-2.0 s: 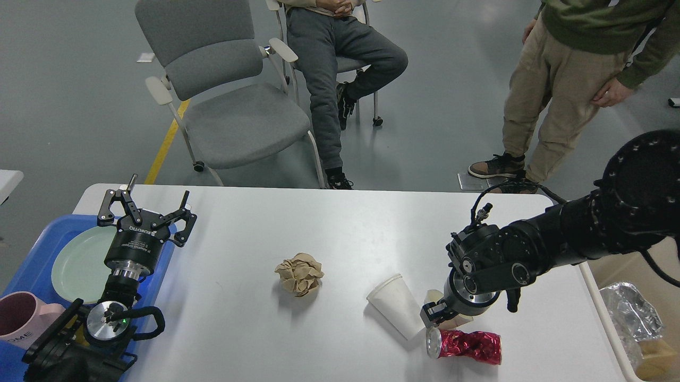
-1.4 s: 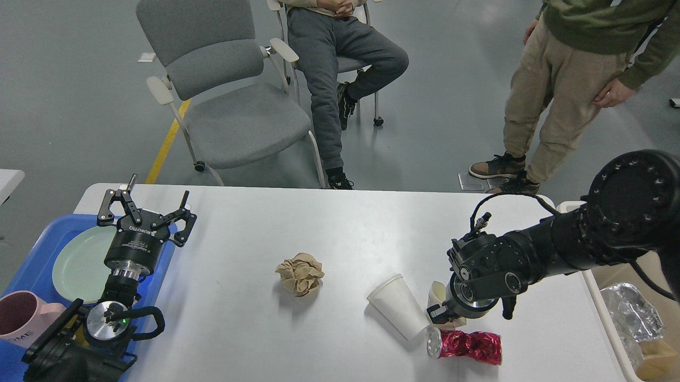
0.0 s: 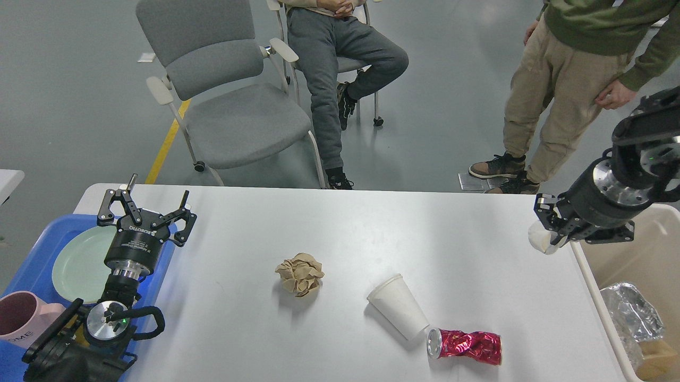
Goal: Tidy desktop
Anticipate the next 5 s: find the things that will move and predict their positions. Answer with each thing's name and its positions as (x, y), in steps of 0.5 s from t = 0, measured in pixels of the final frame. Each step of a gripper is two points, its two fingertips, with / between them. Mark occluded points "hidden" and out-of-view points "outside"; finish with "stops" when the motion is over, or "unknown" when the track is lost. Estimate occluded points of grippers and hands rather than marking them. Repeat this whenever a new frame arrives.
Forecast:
small white paper cup: (548, 235) (596, 244) (666, 293) (661, 334) (663, 334) (659, 365) hidden hidden hidden hidden hidden
robot's right gripper: (548, 245)/(548, 245) (613, 243)/(613, 243) (678, 304)/(678, 304) (656, 345)/(656, 345) (640, 322)/outside (649, 298)/outside (587, 246)/(638, 266) (520, 246)/(575, 255) (473, 250)/(531, 246) (400, 261)/(452, 255) (377, 281)/(421, 267)

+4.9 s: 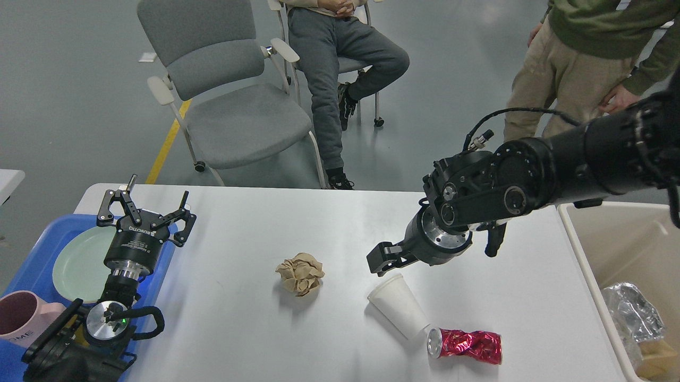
white paper cup: (397, 307) (397, 307) (403, 305) (395, 307) (393, 310) (426, 270) (496, 236) (585, 224) (638, 285) (666, 326) (663, 328)
robot's right gripper: (377, 273)/(424, 264) (366, 312)/(403, 292) (386, 321)/(422, 301) (382, 321)/(410, 307) (392, 319)/(392, 319) (414, 282)/(414, 282) (484, 243)/(484, 243) (573, 225)/(573, 225) (674, 263)/(674, 263) (674, 324)/(674, 324) (645, 311)/outside

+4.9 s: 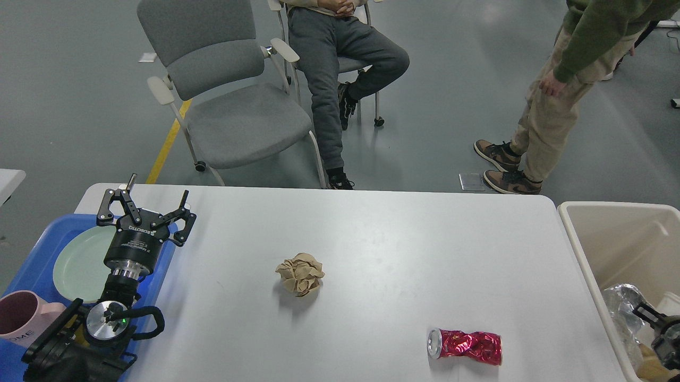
white paper cup: (664, 322) (659, 359) (655, 371) stops
crushed red can: (464, 345) (464, 345) (464, 345) (464, 345) (464, 345) (464, 345) (464, 345) (464, 345) (464, 345) (466, 339) (486, 318)
robot's right gripper: (646, 311)/outside (645, 315)/outside (626, 259)/(674, 282) (545, 207)/(598, 217) (479, 215)/(538, 217) (468, 222)/(527, 222) (443, 247)/(486, 286) (437, 305)/(460, 350) (451, 321)/(468, 364) (457, 342)/(461, 352) (465, 339)/(465, 339)

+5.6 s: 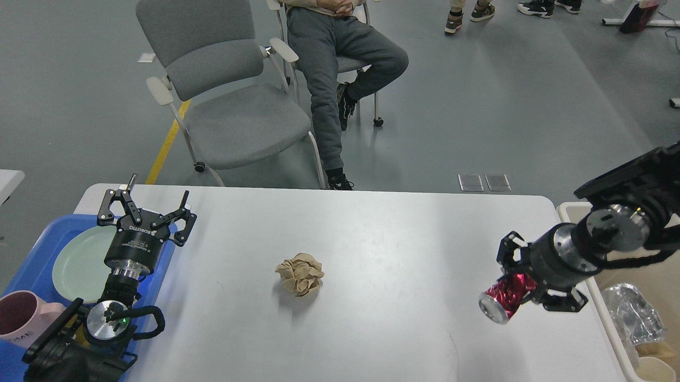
crushed red can: (510, 293) (579, 269) (630, 269) (672, 304) (662, 329) (655, 332) (647, 335) (647, 335) (647, 335) (647, 335) hidden
robot's right gripper: (507, 300)/(507, 300) (538, 254)/(538, 254) (629, 262)/(629, 262) outside (670, 330)/(670, 330) (651, 311)/outside (634, 268)/(679, 295) (525, 190)/(578, 195) (453, 268)/(513, 255) (397, 255)/(450, 250) (320, 273)/(362, 272)

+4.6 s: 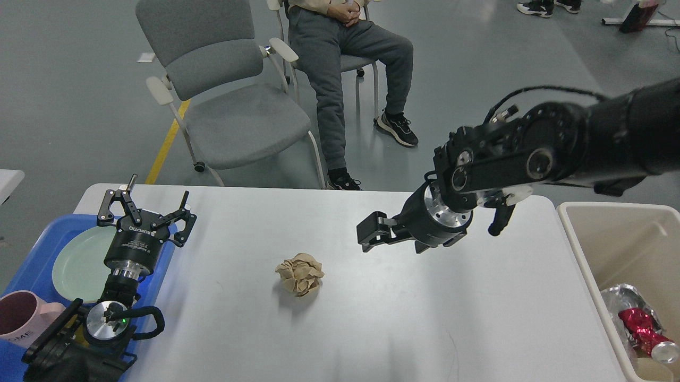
crumpled brown paper ball: (300, 274) (300, 274) (300, 274) (299, 274) (299, 274) (300, 272) (309, 255) (389, 216) (512, 216) (588, 223) (679, 263)
robot's right gripper: (375, 251)/(426, 249) (311, 274)/(352, 277) (284, 271)/(318, 291) (288, 267)/(310, 302) (297, 278)/(307, 296) (302, 289)/(302, 289) (306, 281)/(306, 281) (381, 229)/(381, 229) (518, 222)/(518, 222) (600, 226)/(600, 226) outside

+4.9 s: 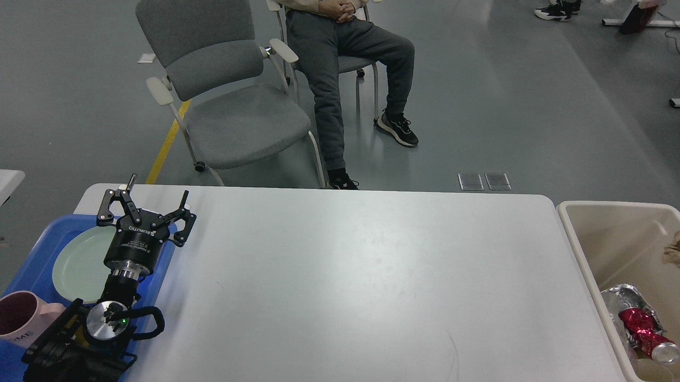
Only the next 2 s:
crumpled brown paper ball: (679, 251) (677, 287) (673, 310) (647, 330) (647, 330)
robot's right gripper: outside outside (663, 314)/outside (669, 299)/outside (640, 186)/(621, 224)

